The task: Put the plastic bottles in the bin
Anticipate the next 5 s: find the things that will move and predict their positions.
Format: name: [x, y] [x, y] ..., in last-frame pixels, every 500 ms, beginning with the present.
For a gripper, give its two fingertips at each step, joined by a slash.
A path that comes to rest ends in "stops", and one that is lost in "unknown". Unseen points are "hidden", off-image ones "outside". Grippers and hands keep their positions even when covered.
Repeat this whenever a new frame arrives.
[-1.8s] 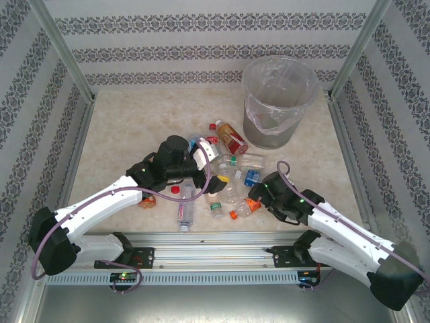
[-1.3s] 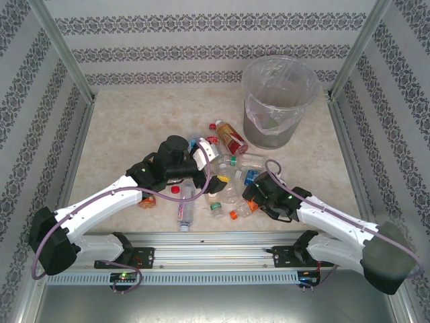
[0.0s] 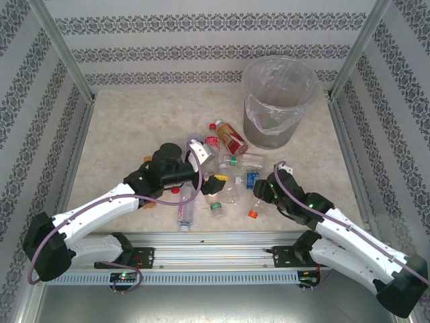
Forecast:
small clear bottle with orange cap: [259, 202] [263, 160] [273, 109] [277, 81] [278, 87] hidden hidden hidden hidden hidden hidden
robot's left gripper: [214, 156]/[227, 177] [213, 151]/[227, 172] [211, 148]/[225, 169] [209, 146]/[224, 167] [208, 145]/[224, 167] [208, 146]/[224, 168] [208, 147]/[224, 169] [207, 149]/[222, 172] [204, 154]/[217, 179] [204, 159]/[216, 184] [204, 159]/[216, 185]
robot's right gripper: [258, 185]/[270, 188] [257, 151]/[271, 150] [268, 99]/[283, 98] [275, 61]/[290, 61] [274, 78]/[288, 78] [268, 89]/[286, 89] [268, 85]/[290, 85] [265, 104]/[288, 102] [259, 159]/[281, 160] [253, 176]/[275, 179] [253, 173]/[272, 188]

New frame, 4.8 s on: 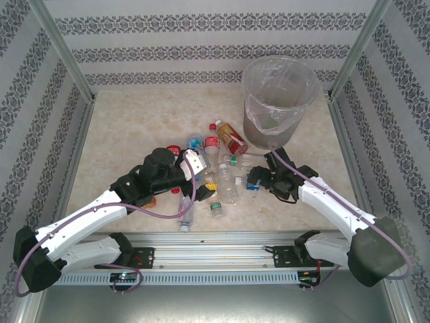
blue-label bottle with white cap: [258, 181] [258, 181] [259, 184] [266, 182] [279, 153] [284, 117] [281, 85] hidden hidden hidden hidden
robot's left gripper: [204, 159]/[216, 185] [205, 160]/[217, 186] [205, 160]/[217, 186] [204, 160]/[216, 185] [202, 156]/[216, 180] [196, 150]/[213, 171] [187, 146]/[208, 163] [167, 144]/[193, 157] [164, 150]/[189, 162] [180, 159]/[198, 180] [181, 163]/[199, 184]
robot's right gripper: [253, 179]/[275, 189] [251, 169]/[267, 185] [256, 175]/[269, 191] [260, 174]/[268, 184] [280, 155]/[291, 161] [286, 83]/[301, 88] [275, 72]/[297, 76] [282, 81]/[309, 84] [270, 123]/[296, 125] [253, 167]/[275, 175] [246, 159]/[263, 174]

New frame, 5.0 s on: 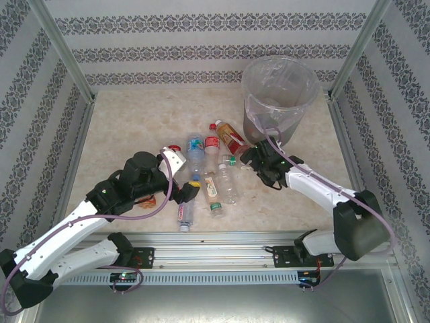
clear bottle with green cap: [244, 161] [244, 161] [246, 160] [255, 160] [268, 155] [273, 124] [278, 93] hidden hidden hidden hidden
clear water bottle with pink logo: [186, 207] [186, 207] [186, 207] [186, 207] [186, 207] [186, 207] [186, 207] [185, 209] [187, 209] [198, 192] [211, 183]
robot's left gripper: [181, 163]/[199, 184] [183, 165]/[200, 186] [183, 166]/[200, 186] [183, 166]/[200, 186] [184, 167]/[201, 186] [180, 168]/[200, 181] [173, 184]/[195, 188] [173, 202]/[192, 205] [180, 212]/[193, 213] [195, 195]/[203, 197] [211, 186]/[218, 189]
robot's right gripper: [246, 159]/[263, 174] [242, 153]/[254, 172] [246, 150]/[254, 167] [258, 152]/[264, 165] [266, 149]/[277, 158] [280, 92]/[295, 97] [278, 64]/[299, 68] [266, 86]/[292, 87] [253, 137]/[274, 138] [225, 161]/[240, 162] [209, 170]/[223, 170]

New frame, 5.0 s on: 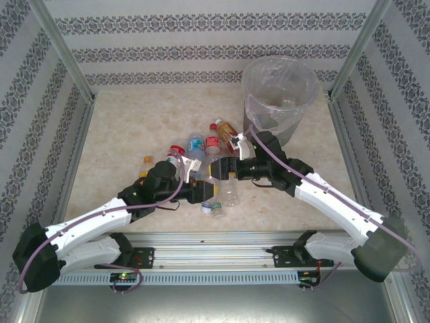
clear water bottle with pink logo: [211, 183] [216, 178] [260, 117] [288, 69] hidden hidden hidden hidden hidden hidden hidden
cream-label bottle with green cap: [213, 194] [213, 194] [213, 194] [213, 194] [216, 192] [216, 193] [212, 198] [209, 199] [206, 198] [204, 196] [208, 193]
robot's left gripper: [211, 186]/[217, 189] [213, 182]/[224, 187] [199, 185]/[216, 188] [196, 193]/[216, 193] [202, 195]/[219, 194] [210, 191]/[222, 191] [203, 194]/[215, 195] [196, 197]/[211, 198] [181, 196]/[201, 198] [166, 196]/[187, 201] [154, 186]/[177, 187]
robot's right gripper: [209, 170]/[223, 170] [210, 164]/[219, 164] [259, 98]/[268, 101] [290, 53]/[302, 57] [281, 68]/[305, 74] [260, 110]/[283, 112] [227, 157]/[243, 159] [205, 175]/[219, 176] [196, 180]/[212, 180] [194, 190]/[213, 187] [198, 189]/[211, 186]

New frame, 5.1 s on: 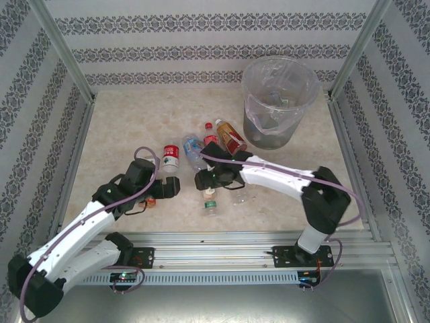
cream-label bottle with green cap: [209, 192] [245, 126] [274, 79] [278, 99] hidden hidden hidden hidden hidden hidden hidden
water bottle with red and white label: [171, 164] [171, 164] [171, 164] [174, 163] [182, 158] [206, 152] [218, 147] [242, 113] [278, 82] [285, 102] hidden
robot's left gripper: [153, 184]/[176, 184] [163, 170]/[184, 169] [162, 169]/[183, 170] [165, 172]/[180, 173] [176, 165]/[186, 165] [206, 162]/[213, 164] [213, 161]/[220, 165] [175, 157]/[197, 160] [138, 180]/[162, 176] [136, 196]/[158, 191] [145, 195]/[157, 192]
robot's right gripper: [201, 184]/[213, 181] [235, 117]/[247, 118] [277, 58]/[289, 62] [277, 70]/[302, 76] [251, 103]/[271, 109] [212, 130]/[228, 132] [209, 133]/[218, 136] [249, 83]/[258, 87] [287, 48]/[299, 53] [279, 68]/[303, 73] [269, 88]/[294, 90]

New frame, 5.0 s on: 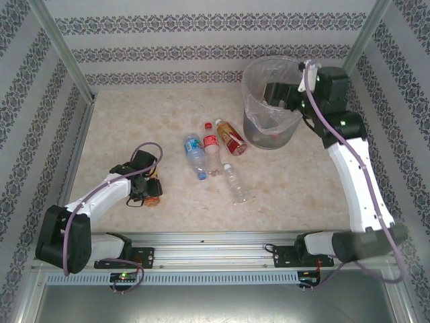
orange drink bottle with yellow cap: [150, 181] [179, 159] [208, 152] [218, 150] [246, 121] [281, 61] [279, 75] [277, 70] [284, 82] stops
robot's left gripper: [144, 195]/[157, 192] [173, 176]/[183, 175] [204, 169]/[212, 170] [211, 167]/[220, 169] [205, 157]/[221, 162] [185, 159]/[205, 159] [186, 163]/[205, 161] [189, 164]/[204, 161] [187, 163]/[200, 161] [187, 166]/[199, 166] [193, 157]/[205, 159]
robot's right gripper: [269, 87]/[294, 90] [230, 131]/[247, 134] [208, 140]/[225, 142] [210, 140]/[221, 142] [241, 109]/[251, 112] [279, 48]/[292, 51] [269, 62]/[290, 66] [268, 76]/[294, 77] [246, 118]/[267, 119] [216, 130]/[233, 135] [201, 134]/[217, 139]

